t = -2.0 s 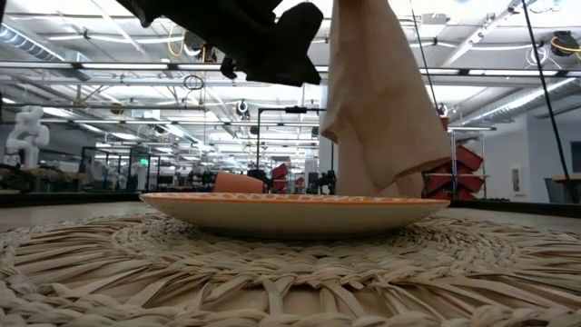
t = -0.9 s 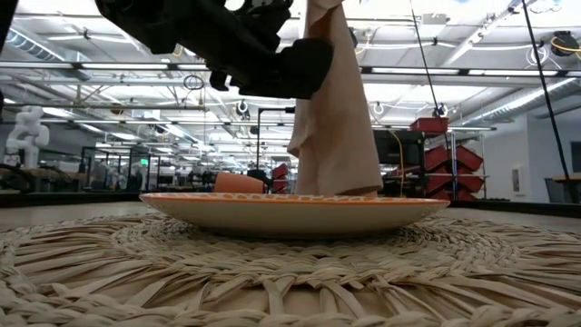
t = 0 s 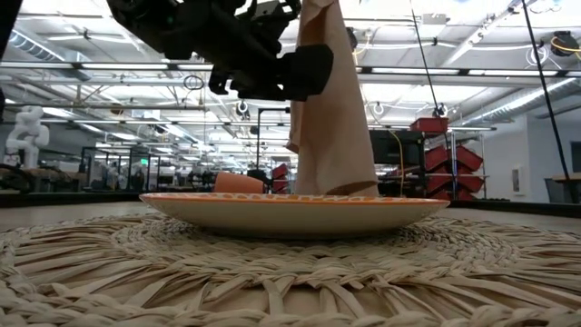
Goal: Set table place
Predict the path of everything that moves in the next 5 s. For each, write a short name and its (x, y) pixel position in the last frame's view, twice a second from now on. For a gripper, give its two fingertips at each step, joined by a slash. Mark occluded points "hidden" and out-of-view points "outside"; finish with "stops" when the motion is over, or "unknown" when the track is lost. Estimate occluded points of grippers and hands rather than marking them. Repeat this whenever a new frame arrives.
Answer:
pink cloth napkin: (332, 114) (329, 112) (322, 109) (294, 93) (290, 95) (283, 96) (293, 96) (302, 92) (332, 93) (350, 71) (245, 18)
robot's left gripper: (290, 96)/(308, 96) (288, 98)/(300, 99) (290, 104)/(290, 104) (243, 21)/(243, 21) outside outside outside outside outside outside outside

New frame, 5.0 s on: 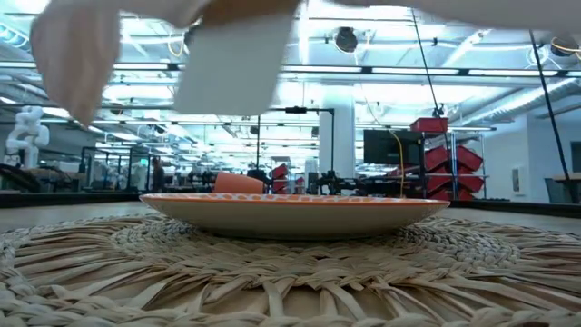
pink cloth napkin: (245, 18) (301, 89) (300, 94) (243, 95) (186, 95) (181, 106) (253, 134) (301, 151) (312, 153) (324, 153) (334, 148)
robot's left gripper: outside outside outside outside outside (295, 12)/(295, 12) (286, 39)/(286, 39) (303, 32)/(303, 32) (333, 75)/(333, 77) (356, 11)/(359, 18) outside

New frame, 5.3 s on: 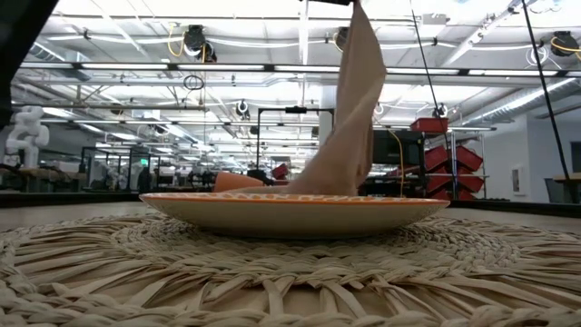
pink cloth napkin: (340, 145) (345, 153) (377, 194) stops
orange-rimmed plate: (294, 213) (294, 213) (294, 213) (294, 213) (294, 213) (294, 213) (294, 213) (313, 213) (326, 213) (353, 216) (371, 217)
round woven placemat: (290, 269) (290, 269) (290, 269) (290, 269) (290, 269) (290, 269) (290, 269) (298, 269) (303, 270) (312, 271) (318, 272)
robot's left gripper: (346, 1)/outside outside (334, 22)/(338, 18) (265, 104)/(264, 103) (247, 132)/(245, 134) (195, 168)/(189, 176) (201, 200)/(194, 209) (225, 210)/(220, 221) (230, 214)/(226, 224) (240, 200)/(240, 208) (243, 195)/(245, 203)

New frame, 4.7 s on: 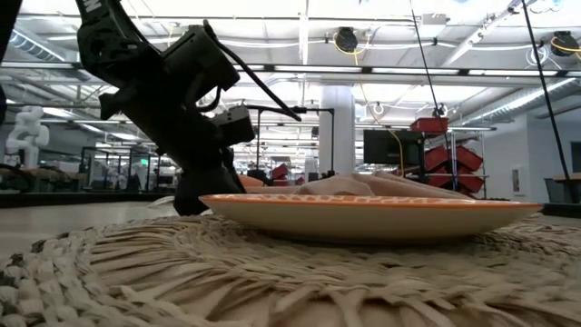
pink cloth napkin: (377, 194) (377, 194) (377, 194) (377, 194) (363, 188) (321, 171) (310, 139) (313, 127) (318, 125) stops
robot's left gripper: (248, 201)/(249, 209) (238, 186)/(241, 194) (238, 182)/(241, 190) (239, 194)/(241, 202) (239, 199)/(239, 199) (268, 95)/(268, 95) (272, 3)/(272, 3) outside outside outside outside
robot's right gripper: outside outside outside outside outside outside (333, 39)/(345, 42) (300, 6)/(320, 13) (283, 8)/(307, 16) (296, 15)/(321, 19) (256, 10)/(282, 20)

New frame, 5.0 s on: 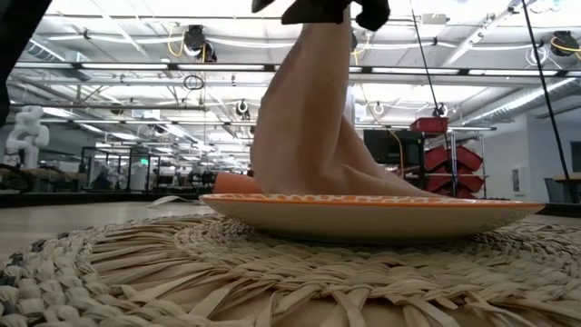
pink cloth napkin: (320, 129) (312, 131) (305, 124) (303, 120) (302, 117) (302, 115) (301, 114) stops
robot's right gripper: (256, 10)/(282, 20) (280, 14)/(306, 18) outside outside outside (290, 12)/(295, 12) (296, 55)/(303, 56) (305, 80)/(311, 81) (313, 102)/(319, 103) (314, 118)/(321, 118) (315, 122)/(321, 122)

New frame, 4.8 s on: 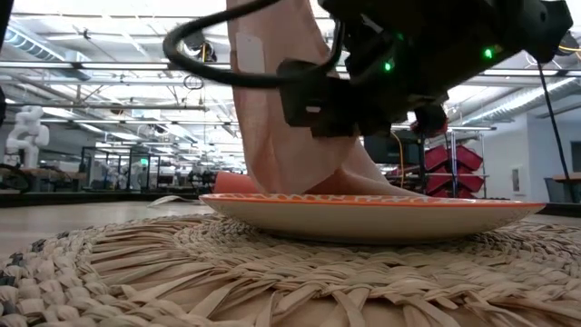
pink cloth napkin: (301, 111) (300, 108) (314, 100) (328, 84) (322, 64) (324, 55) (345, 88) (322, 95) (330, 96) (327, 101) (339, 106)
robot's left gripper: outside outside outside outside outside outside outside outside outside outside (218, 9)/(218, 9)
robot's right gripper: (315, 130)/(321, 131) (316, 120)/(316, 120) outside outside outside outside outside outside outside outside outside

